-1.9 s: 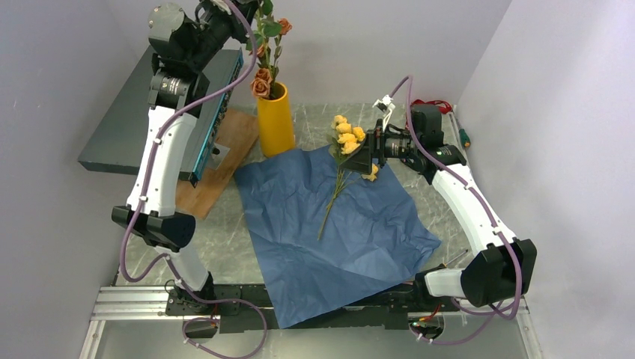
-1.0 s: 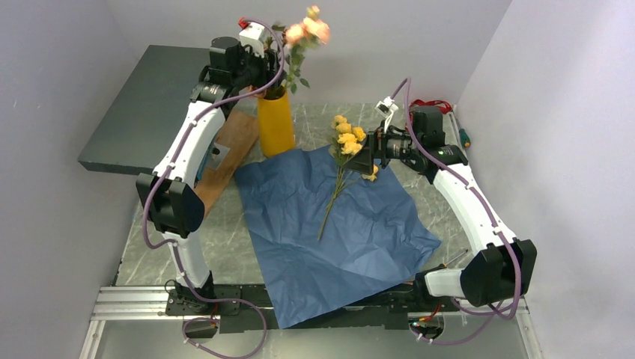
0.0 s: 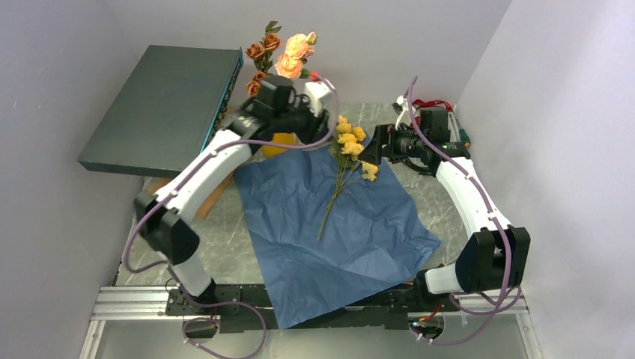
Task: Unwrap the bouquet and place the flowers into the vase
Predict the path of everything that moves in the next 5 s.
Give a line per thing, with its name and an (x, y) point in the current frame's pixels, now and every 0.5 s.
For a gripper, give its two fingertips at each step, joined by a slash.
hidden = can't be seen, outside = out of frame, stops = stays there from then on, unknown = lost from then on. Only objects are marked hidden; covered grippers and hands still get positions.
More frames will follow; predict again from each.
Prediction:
yellow rose bunch: (346, 167) (347, 169) (344, 165) (340, 161) (353, 136) (362, 92) (322, 42) (289, 32) (283, 40) (275, 55) (268, 64)
single pale pink rose: hidden (361, 154) (360, 157) (359, 160) (359, 166) (344, 170) (330, 170) (337, 170) stops
robot's left gripper: (325, 128)/(332, 137) (336, 154)/(345, 159) (335, 161)/(347, 165) (340, 157)/(340, 157) (360, 120)/(360, 120) (357, 102)/(357, 102) (310, 20)/(310, 20) outside outside (268, 46)/(268, 46) (266, 75)/(269, 75)
robot's right gripper: (359, 156)/(378, 153) (378, 159)/(399, 161) (379, 163)/(400, 166) (378, 164)/(398, 168) (371, 163)/(386, 167) (369, 160)/(383, 162) stops

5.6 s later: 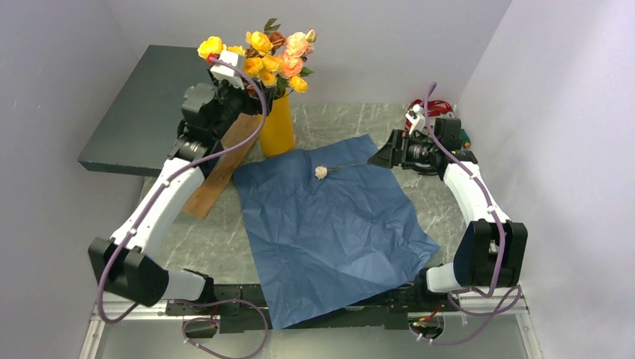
single pale pink rose: (337, 170) (337, 170) (337, 168) (336, 156) (338, 137) (335, 123) (318, 109) (297, 82) (285, 73) hidden hidden
robot's left gripper: (249, 79)/(275, 87) (272, 118)/(291, 137) (298, 156)/(306, 178) (299, 157)/(308, 176) (302, 124)/(314, 135) (322, 116)/(331, 123) (328, 110)/(328, 110) (297, 67)/(297, 67) (287, 61)/(287, 61) (283, 73)/(283, 73) (283, 94)/(283, 95)
robot's right gripper: (368, 160)/(382, 160) (362, 163)/(369, 153) (359, 171)/(363, 160) (361, 167)/(361, 166) (369, 143)/(369, 143) (340, 149)/(340, 149) (331, 161)/(339, 147) (333, 168)/(346, 150) (335, 167)/(348, 150) (336, 168)/(350, 151) (340, 168)/(354, 153)

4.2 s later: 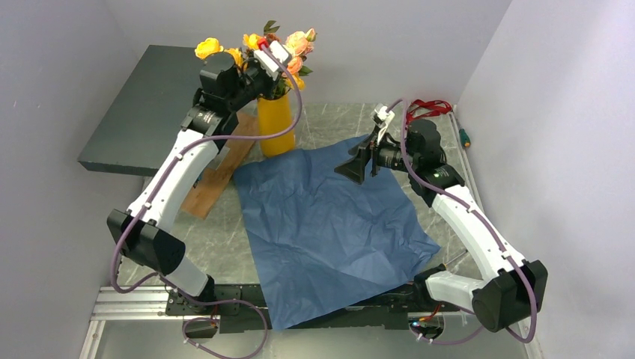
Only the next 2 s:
single pale pink rose: (281, 75) hidden hidden (281, 102) (281, 102)
robot's left gripper: (287, 65)/(287, 65) (283, 80)/(283, 80) (275, 96)/(287, 106) (261, 105)/(284, 122) (245, 120)/(270, 138)
robot's right gripper: (335, 168)/(348, 151) (338, 167)/(352, 151) (341, 169)/(354, 153) (344, 169)/(359, 154) (361, 166)/(380, 149)

